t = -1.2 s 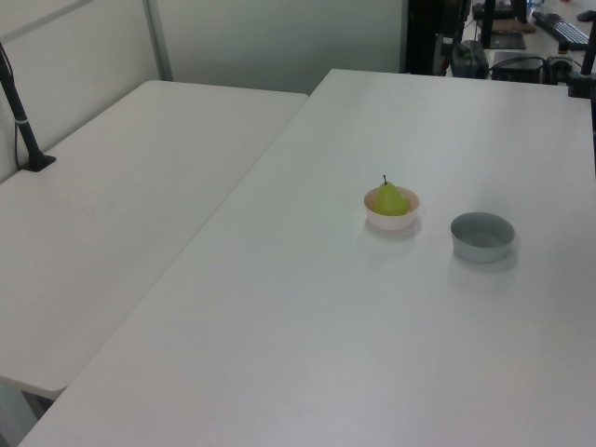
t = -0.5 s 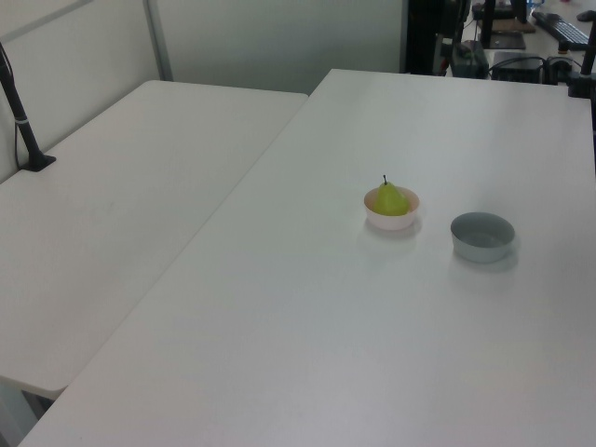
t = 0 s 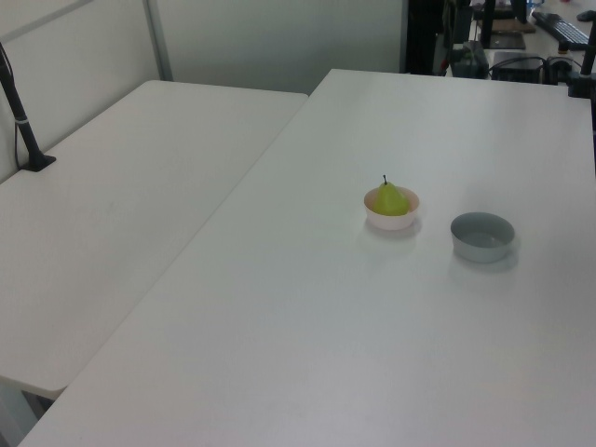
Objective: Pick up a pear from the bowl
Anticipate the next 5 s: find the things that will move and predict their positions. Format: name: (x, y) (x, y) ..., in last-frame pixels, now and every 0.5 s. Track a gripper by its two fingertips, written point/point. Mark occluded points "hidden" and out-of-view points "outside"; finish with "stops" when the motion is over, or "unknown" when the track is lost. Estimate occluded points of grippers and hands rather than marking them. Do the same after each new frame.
green pear: (391, 201) (391, 201) (391, 201) (391, 201) (390, 201) (387, 198) (384, 193) (387, 165) (406, 114) (431, 75) (451, 56)
gripper: (448, 47)/(454, 62) (432, 83)/(436, 100) (410, 125)/(413, 145) (396, 166)/(400, 188) (391, 184)/(394, 204) (391, 189)/(393, 201) (388, 181)/(390, 193) (392, 157)/(393, 169) (412, 98)/(411, 108) (433, 64)/(430, 73) (460, 42)/(460, 49)

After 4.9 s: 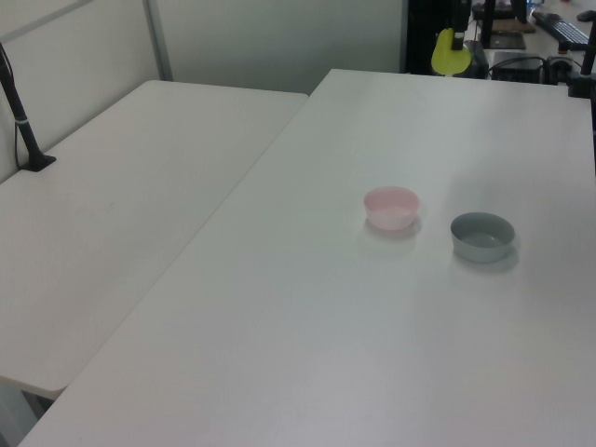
green pear: (451, 53) (452, 68) (448, 98) (445, 128) (445, 134) stops
gripper: (455, 44)/(455, 51) (459, 60)/(457, 69) (456, 88)/(453, 98) (453, 120)/(450, 130) (452, 124)/(450, 133) (454, 116)/(449, 133) (471, 79)/(468, 92) (478, 49)/(467, 61) (474, 45)/(463, 57) (447, 58)/(438, 70) (437, 65)/(429, 80)

